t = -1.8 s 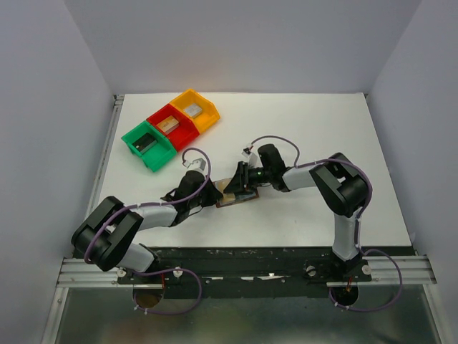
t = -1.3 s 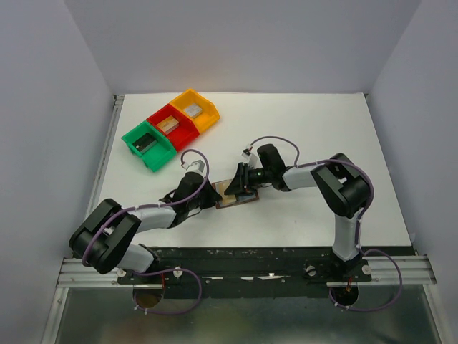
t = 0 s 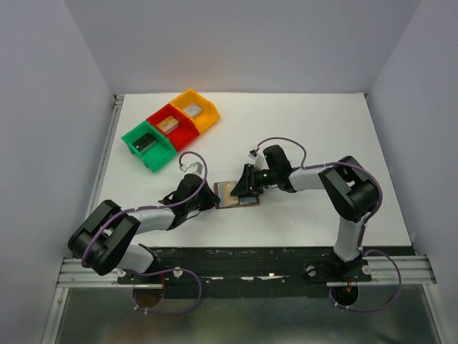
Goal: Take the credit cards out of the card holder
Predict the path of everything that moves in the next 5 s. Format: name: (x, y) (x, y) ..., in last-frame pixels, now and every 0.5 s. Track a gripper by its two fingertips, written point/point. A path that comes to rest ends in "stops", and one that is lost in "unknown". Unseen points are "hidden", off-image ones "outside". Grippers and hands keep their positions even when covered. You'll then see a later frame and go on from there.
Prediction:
gold credit card: (230, 193) (228, 191) (229, 191) (229, 190) (229, 190) (231, 192) (232, 192) (235, 191) (238, 190) (241, 189) (243, 188)
robot's right gripper: (232, 194)/(236, 196) (230, 191)/(234, 193) (228, 190)/(233, 192) (225, 190)/(229, 192) (224, 192)/(228, 194) (225, 194)/(230, 196) (227, 195)/(233, 197) (230, 195)/(235, 197) (234, 193)/(238, 195) (238, 193)/(240, 193) (243, 192)/(243, 192)

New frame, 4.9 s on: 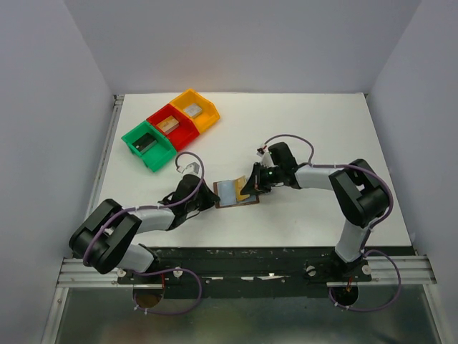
gold credit card: (242, 188) (248, 184) (243, 190) (235, 203) (235, 211) (232, 206) (225, 193) (221, 185) (219, 182) stops
robot's left gripper: (218, 198)/(218, 198) (210, 203)/(212, 202) (206, 185)/(219, 182) (213, 179)/(222, 190) (223, 194)/(227, 204) (228, 203)/(228, 204) (222, 190)/(222, 190) (211, 180)/(211, 180) stops
robot's right gripper: (242, 192)/(242, 192) (249, 188)/(249, 188) (250, 185)/(250, 185) (236, 209)/(236, 209) (237, 217)/(237, 217) (237, 217)/(237, 217) (236, 207)/(239, 197) (233, 187)/(237, 181) (230, 182)/(231, 180) (229, 181)/(229, 181) (230, 185)/(230, 185)

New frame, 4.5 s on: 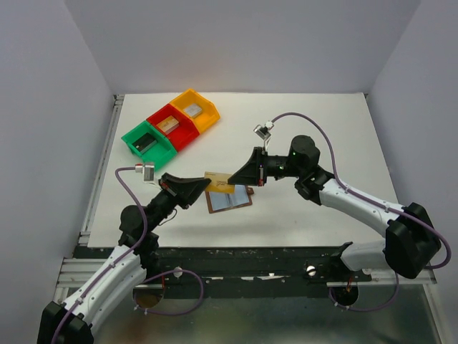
gold credit card: (220, 183) (218, 180) (216, 177) (206, 158) stops
robot's left gripper: (208, 177)/(209, 178) (209, 179)/(210, 179) (207, 175)/(207, 175) (198, 149)/(198, 149) (201, 151)/(201, 151) (199, 141)/(199, 141) (200, 145)/(202, 143) (193, 147)/(198, 144) (193, 141)/(202, 137) (201, 184)/(213, 180) (199, 196)/(209, 192)
robot's right gripper: (229, 182)/(229, 182) (230, 185)/(230, 185) (236, 181)/(239, 176) (250, 189)/(260, 183) (250, 198)/(260, 193) (249, 200)/(258, 195) (249, 200)/(258, 196) (249, 200)/(258, 196) (250, 191)/(265, 188) stops

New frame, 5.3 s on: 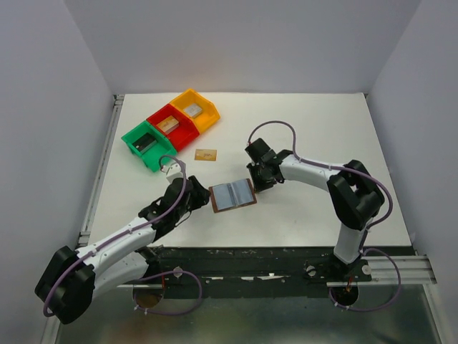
robot's left gripper: (200, 195)/(210, 191) (219, 187)/(228, 186) (236, 190)/(244, 190) (235, 191)/(244, 192) (233, 193)/(242, 193) (234, 194)/(240, 194) (226, 191)/(235, 191) (225, 191)/(234, 191) (225, 190)/(235, 191) (209, 189)/(221, 188) (220, 189)/(229, 189)
robot's right gripper: (256, 190)/(259, 189) (258, 194)/(258, 194) (250, 196)/(250, 196) (248, 194)/(248, 194) (248, 194)/(248, 194) (248, 194)/(248, 194) (248, 193)/(248, 193) (248, 193)/(248, 193) (251, 194)/(251, 194) (253, 193)/(253, 193) (255, 194)/(256, 194)

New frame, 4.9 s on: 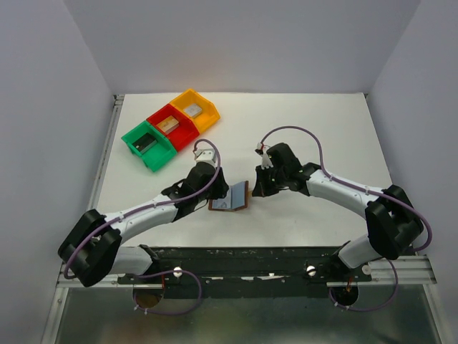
brown card holder: (229, 196) (235, 197) stops
robot's left gripper: (219, 187)/(229, 187) (220, 192)/(229, 192) (224, 192)/(228, 192) (224, 197)/(226, 196) (223, 196)/(225, 196) (220, 198)/(224, 197) (222, 198)/(223, 198) (223, 197)/(223, 197) stops
robot's right gripper: (254, 193)/(254, 193) (259, 185)/(270, 182) (236, 194)/(238, 193) (232, 199)/(236, 199) stops

